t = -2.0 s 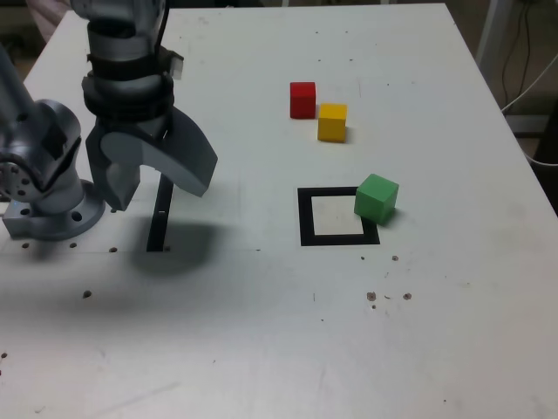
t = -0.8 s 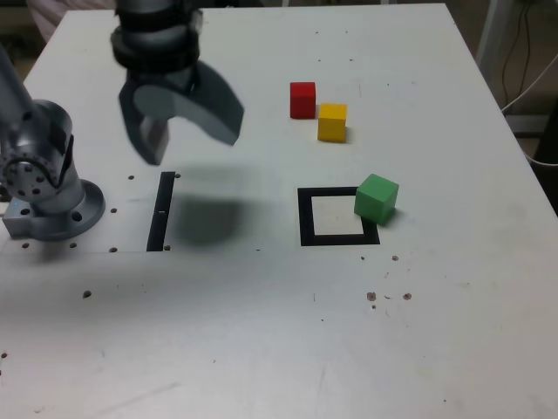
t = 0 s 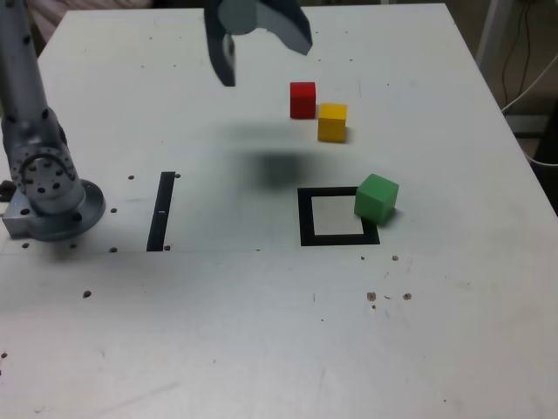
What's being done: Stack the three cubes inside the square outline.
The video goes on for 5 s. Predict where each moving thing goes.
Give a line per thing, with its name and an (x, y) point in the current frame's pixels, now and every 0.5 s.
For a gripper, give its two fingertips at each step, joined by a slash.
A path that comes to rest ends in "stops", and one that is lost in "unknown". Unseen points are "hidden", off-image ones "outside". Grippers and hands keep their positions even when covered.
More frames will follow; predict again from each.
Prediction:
red cube: (303, 100) (303, 100) (303, 100) (303, 100) (303, 100) (300, 101) (296, 101) (291, 100) (282, 79) (290, 138) (303, 175)
gripper: (309, 77)/(236, 77) (327, 73)/(260, 72) (326, 82)/(264, 79) (323, 89)/(263, 85) (324, 103)/(272, 100) (317, 110)/(275, 107) (305, 110)/(280, 108) (296, 106)/(281, 105) (290, 88)/(273, 87) (296, 149)/(277, 147) (312, 186)/(293, 184)

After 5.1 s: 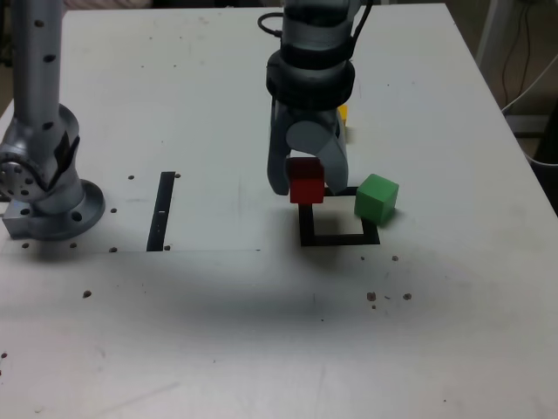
red cube: (306, 181) (311, 196) (325, 203) (335, 204) (334, 207) stops
green cube: (377, 198) (377, 198) (381, 199) (389, 199) stops
gripper: (314, 187)/(294, 185) (315, 203)/(296, 201) (332, 209)/(313, 207) (344, 209)/(323, 207) (373, 215)/(315, 209) (384, 210)/(309, 203) (368, 171)/(291, 166) (369, 127)/(296, 124) (363, 119)/(297, 116) (365, 124)/(310, 119) (354, 134)/(315, 129)

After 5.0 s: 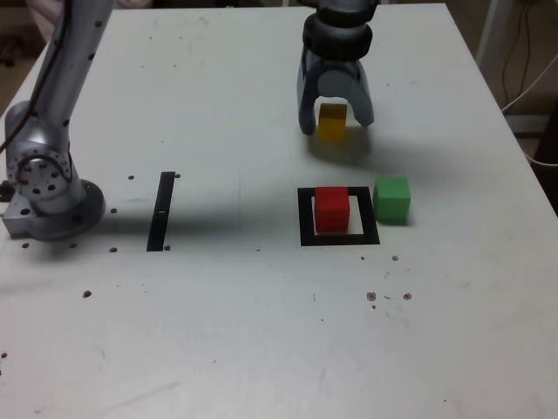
yellow cube: (332, 122) (328, 113) (325, 104) (321, 113) (304, 151) (309, 172) (321, 176) (329, 182) (330, 183) (337, 184) (337, 184)
gripper: (354, 134)/(315, 129) (338, 132)/(319, 131) (331, 113)/(316, 112) (328, 114)/(310, 113) (312, 162)/(293, 160) (316, 183)/(297, 180) (327, 187)/(309, 184) (343, 195)/(318, 192) (359, 197)/(317, 192) (374, 198)/(316, 192) (385, 190)/(307, 183)

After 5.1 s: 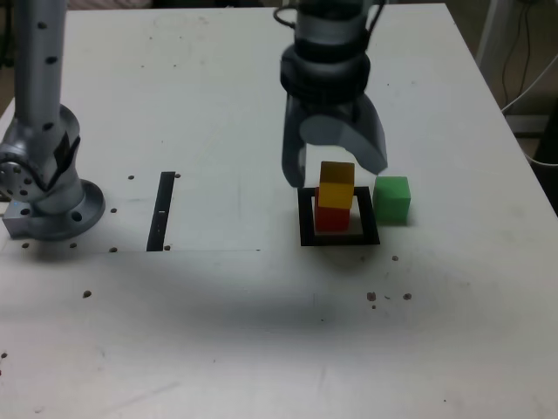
green cube: (392, 199) (392, 199) (392, 199) (392, 199) (392, 199) (392, 199) (392, 199) (392, 199) (389, 197) (384, 194) (383, 189)
gripper: (383, 180)/(303, 173) (396, 138)/(310, 128) (409, 125)/(330, 91) (431, 149)/(378, 89) (430, 158)/(384, 97) (404, 192)/(367, 127) (416, 214)/(379, 151) (404, 223)/(370, 162) (404, 226)/(374, 172) (396, 215)/(377, 178) (387, 200)/(377, 181)

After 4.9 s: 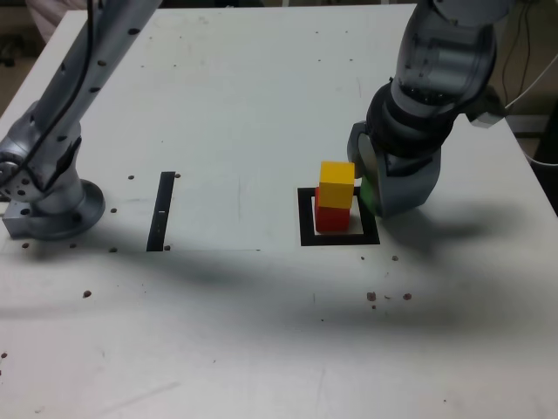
green cube: (380, 191) (398, 177) (409, 140) (383, 112) (352, 118) (337, 126) (326, 133) (324, 141) (332, 148) (335, 151) (338, 155)
gripper: (387, 204)/(376, 181) (405, 186)/(396, 172) (430, 148)/(415, 138) (385, 112)/(368, 103) (354, 120)/(338, 115) (331, 131)/(315, 128) (321, 135)/(307, 133) (326, 151)/(306, 147) (335, 151)/(315, 147) (351, 158)/(317, 151) (386, 166)/(314, 150)

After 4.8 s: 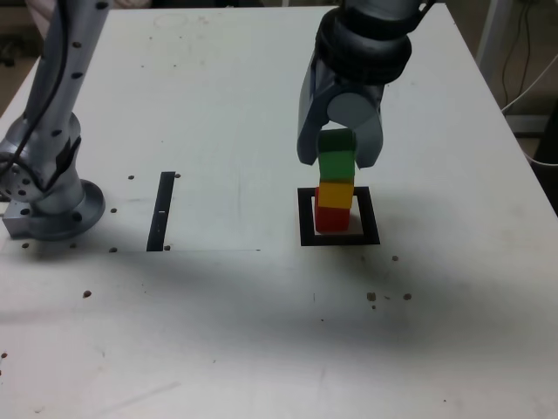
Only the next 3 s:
gripper: (364, 164)/(317, 153) (388, 166)/(310, 148) (376, 149)/(296, 133) (351, 121)/(264, 109) (250, 147)/(166, 130) (207, 186)/(127, 164) (228, 208)/(152, 201)

